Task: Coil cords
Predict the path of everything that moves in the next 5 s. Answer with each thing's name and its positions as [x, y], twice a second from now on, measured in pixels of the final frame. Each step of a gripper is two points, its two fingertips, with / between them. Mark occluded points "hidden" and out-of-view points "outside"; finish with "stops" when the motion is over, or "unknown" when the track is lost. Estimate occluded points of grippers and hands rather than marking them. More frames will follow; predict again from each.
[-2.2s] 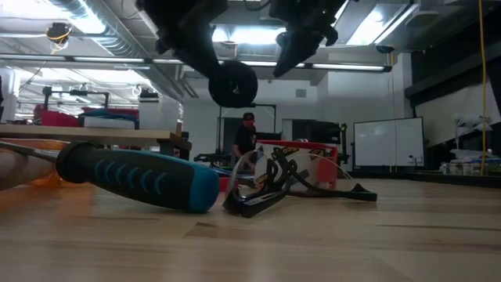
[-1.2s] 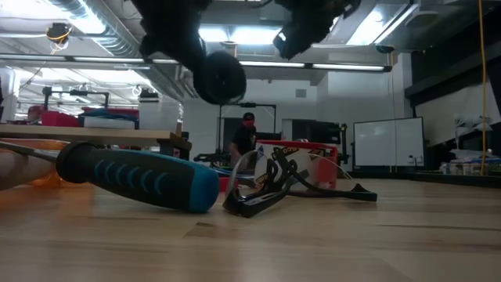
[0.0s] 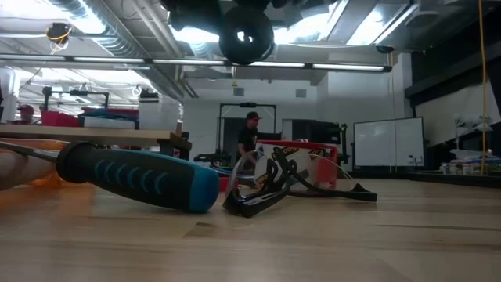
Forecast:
robot's left gripper: [232, 37]/[232, 37] [234, 35]/[234, 35] [235, 34]/[235, 34] [235, 34]/[235, 34] [234, 35]/[234, 35] [235, 34]/[235, 34] [235, 34]/[235, 34] [239, 29]/[239, 29] [239, 29]/[239, 29] [237, 31]/[237, 31] [225, 41]/[225, 41]

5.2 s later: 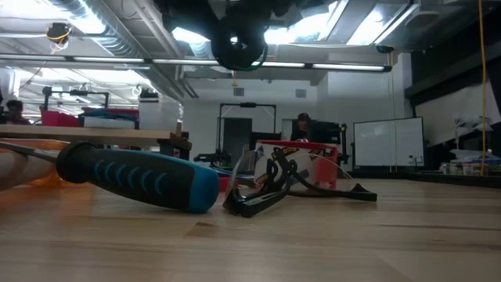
spool of green cord: [239, 42] [235, 49] [233, 48] [233, 41] [233, 34] [243, 38] [256, 44] [268, 51] [283, 63] [301, 73] [317, 69]
robot's left gripper: [225, 41]/[225, 41] [224, 43]/[224, 43] [225, 41]/[225, 41] [234, 23]/[234, 23] [226, 21]/[226, 21] [225, 20]/[225, 20] [230, 25]/[230, 25] [262, 40]/[262, 40] [275, 51]/[275, 51] [302, 60]/[302, 60] [308, 64]/[308, 64]
robot's right gripper: [229, 14]/[229, 14] [253, 56]/[253, 56] [268, 73]/[268, 73] [271, 75]/[271, 75] [259, 68]/[259, 68] [252, 74]/[252, 74] [282, 93]/[282, 93] [311, 102]/[311, 102] [342, 121]/[342, 121] [349, 129]/[349, 129] [346, 114]/[346, 114]

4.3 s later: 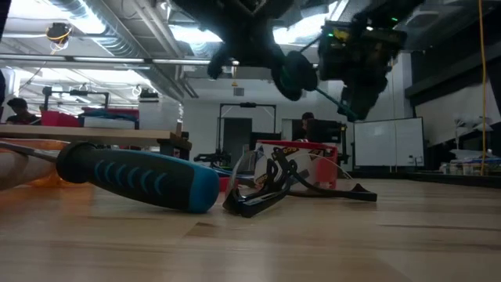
spool of green cord: [294, 75] [311, 71] [318, 62] [320, 52] [308, 48] [315, 36] [320, 19] [323, 4] stops
robot's left gripper: [285, 65]/[285, 65] [307, 65]/[307, 65] [315, 53]/[315, 53] [316, 54]/[316, 54] [307, 45]/[307, 45] [313, 34]/[313, 34] [316, 22]/[316, 22] outside outside outside outside
robot's right gripper: [359, 125]/[359, 125] [359, 134]/[359, 134] [330, 84]/[330, 84] [332, 77]/[332, 77] [334, 71]/[334, 71] [328, 66]/[328, 66] [333, 58]/[333, 58] [325, 40]/[325, 40] [317, 53]/[317, 53] [319, 54]/[315, 67] [339, 118]/[338, 127]

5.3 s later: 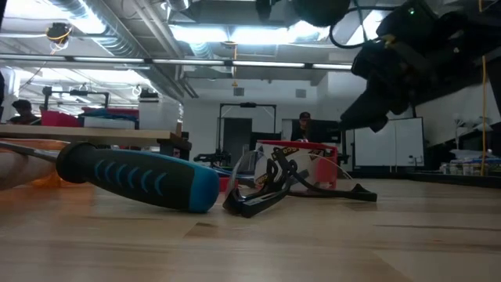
spool of green cord: [321, 2] [310, 9] [300, 16] [289, 23] [288, 25] [287, 26] [287, 26] [292, 17] [294, 14] [291, 16] [274, 24]
robot's left gripper: outside outside [292, 14]/[292, 14] [300, 9]/[300, 9] [301, 5]/[301, 5] [297, 16]/[297, 16] [300, 9]/[300, 9] outside outside [295, 11]/[298, 7] outside
robot's right gripper: [340, 122]/[338, 130] [336, 122]/[333, 127] [324, 49]/[315, 60] [320, 20]/[309, 33] [305, 27]/[296, 39] [307, 24]/[297, 37] [306, 22]/[296, 35] [305, 21]/[296, 34] [303, 26]/[302, 27] [300, 28]/[300, 28] [286, 47]/[286, 48]

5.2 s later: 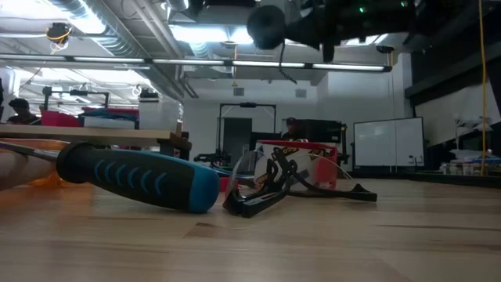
spool of green cord: [267, 27] [262, 8] [264, 5] [269, 1] [268, 0] [273, 0] [315, 0] [304, 0] [292, 0] [281, 0] [285, 0]
robot's left gripper: [256, 4]/outside [260, 56]/[265, 53] [278, 62]/[284, 60] [279, 36]/[283, 35] [279, 38]/[283, 37] [266, 69]/[276, 66] [209, 95]/[215, 98] [205, 105]/[212, 103] [245, 50]/[251, 41] [261, 40]/[268, 34] [277, 38]/[284, 32]
robot's right gripper: [280, 38]/[280, 38] [276, 14]/[276, 14] [277, 16]/[277, 16] [289, 8]/[289, 8] outside [291, 1]/[291, 1] [327, 5]/[327, 5] [340, 23]/[340, 23] [307, 4]/[307, 5] outside outside

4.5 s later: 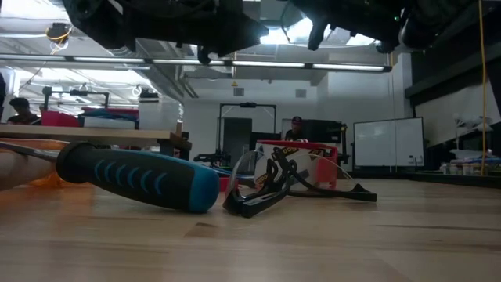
spool of green cord: [281, 0] [285, 0] [288, 0] [288, 0] [289, 0] [290, 0] [291, 0] [293, 0] [301, 1] [305, 5] [307, 7]
robot's left gripper: [261, 40]/[268, 34] [277, 38]/[284, 32] [281, 30]/[288, 24] [282, 20]/[289, 13] [285, 11]/[291, 3] [290, 16]/[296, 9] [295, 18]/[295, 17] [294, 26]/[294, 26] [282, 18]/[282, 18] [280, 15]/[280, 15] [280, 14]/[280, 14]
robot's right gripper: outside outside outside outside outside outside outside outside [308, 17]/[308, 17] [312, 24]/[312, 24] [310, 26]/[310, 27]

